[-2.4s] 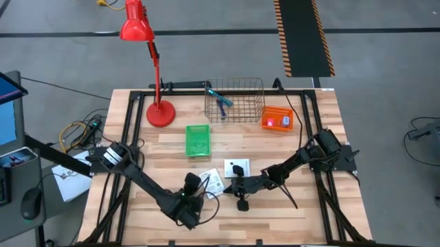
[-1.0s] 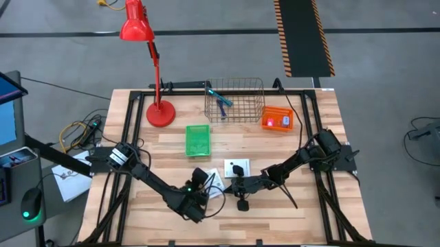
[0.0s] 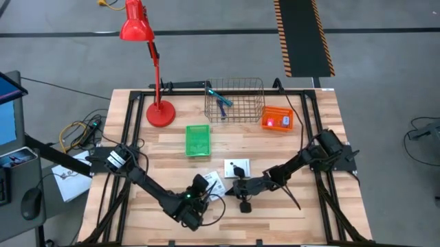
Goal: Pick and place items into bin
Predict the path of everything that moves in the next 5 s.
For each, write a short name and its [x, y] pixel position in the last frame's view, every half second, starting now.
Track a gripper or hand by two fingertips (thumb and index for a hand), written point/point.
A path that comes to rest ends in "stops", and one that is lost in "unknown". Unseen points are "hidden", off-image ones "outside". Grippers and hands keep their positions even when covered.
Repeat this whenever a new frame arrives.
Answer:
white leaflet with printed text: [213, 185] [215, 179] [215, 169] [207, 152] [201, 141] [200, 141] [196, 144] stops
robot's left gripper: [206, 184]/[206, 185] [207, 182]/[207, 183] [208, 169]/[208, 170] [198, 154]/[199, 155] [193, 146]/[195, 147] [195, 143]/[197, 145] [196, 141]/[199, 143] [211, 151]/[213, 154] [222, 160]/[224, 164] stops
robot's right gripper: [226, 195]/[226, 195] [231, 187]/[231, 187] [243, 175]/[243, 175] [244, 177]/[244, 177] [244, 177]/[244, 177] [245, 176]/[245, 176] [245, 176]/[245, 176] [251, 175]/[251, 175] [249, 174]/[249, 174] [249, 177]/[249, 177] [248, 173]/[248, 173]

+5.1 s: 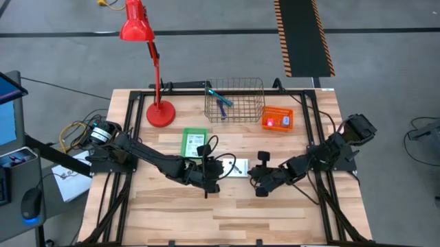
robot's left gripper: [223, 162]/[224, 167] [223, 163]/[224, 167] [223, 163]/[224, 167] [223, 163]/[224, 167] [222, 165]/[223, 169] [211, 170]/[212, 174] [213, 173]/[212, 177] [214, 169]/[212, 175] [215, 164]/[212, 169] [221, 165]/[218, 170] [224, 167]/[221, 172]

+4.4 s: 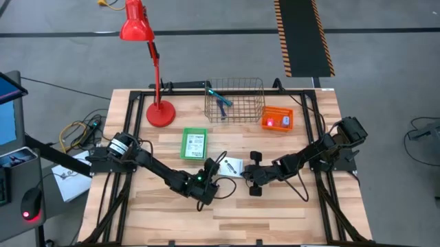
white booklet with black picture: [230, 167] [230, 167] [230, 167] [232, 165] [227, 160] [227, 156] [220, 149] [198, 137] [189, 134] [188, 138] [191, 139]
robot's left gripper: [220, 165]/[217, 170] [224, 167]/[221, 171] [223, 169]/[222, 171] [223, 170]/[223, 171] [219, 164]/[219, 165] [218, 166]/[218, 167] [216, 154]/[216, 154] [199, 140]/[199, 141] [181, 145]/[182, 146] [185, 145]/[186, 146] [189, 148]/[191, 149]
robot's right gripper: [244, 176]/[244, 176] [244, 177]/[244, 177] [243, 177]/[243, 177] [250, 174]/[250, 174] [259, 168]/[259, 168] stops

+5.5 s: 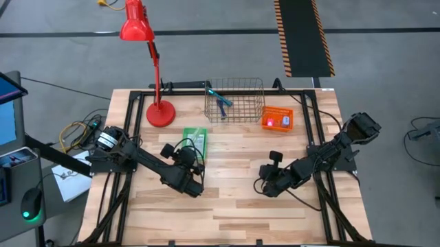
robot's left gripper: [188, 148]/[190, 149] [187, 146]/[192, 149] [191, 141]/[197, 144] [195, 145]/[201, 149] [198, 157]/[203, 162] [233, 197]/[232, 204] [236, 160]/[233, 168] [225, 139]/[226, 147] [222, 158]/[219, 167] [209, 177]/[205, 185] [180, 158]/[176, 166]
robot's right gripper: [260, 171]/[260, 171] [260, 171]/[260, 171] [260, 172]/[260, 172] [253, 175]/[253, 175] [247, 178]/[247, 178] [254, 186]/[254, 186] [292, 193]/[292, 193] [315, 164]/[315, 164] [306, 174]/[306, 174] [302, 181]/[302, 181] [302, 181]/[302, 181]

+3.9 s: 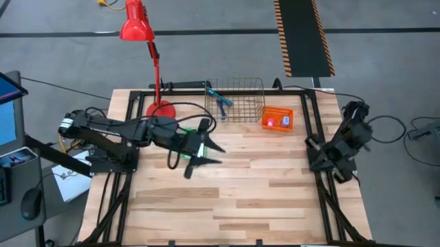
robot's left gripper: [224, 150]/[222, 159] [212, 179]/[208, 188] [183, 158]/[179, 166] [177, 162]/[174, 168] [172, 159]/[170, 166] [173, 158]/[171, 165] [173, 157]/[171, 164] [173, 150]/[172, 157] [173, 148]/[173, 155] [175, 153]/[175, 160] [174, 155]/[173, 162]
robot's right gripper: [310, 170]/[310, 170] [302, 181]/[302, 181] [303, 181]/[303, 181] [301, 180]/[301, 180] [296, 176]/[296, 176] [295, 177]/[295, 177] [293, 176]/[293, 176] [288, 171]/[288, 171] stops

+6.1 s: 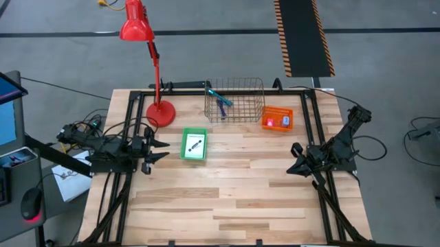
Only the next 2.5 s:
human hand: outside outside [1, 233]/[3, 221] [6, 218]/[14, 205] [10, 207]/[24, 194] [12, 206]/[27, 192]

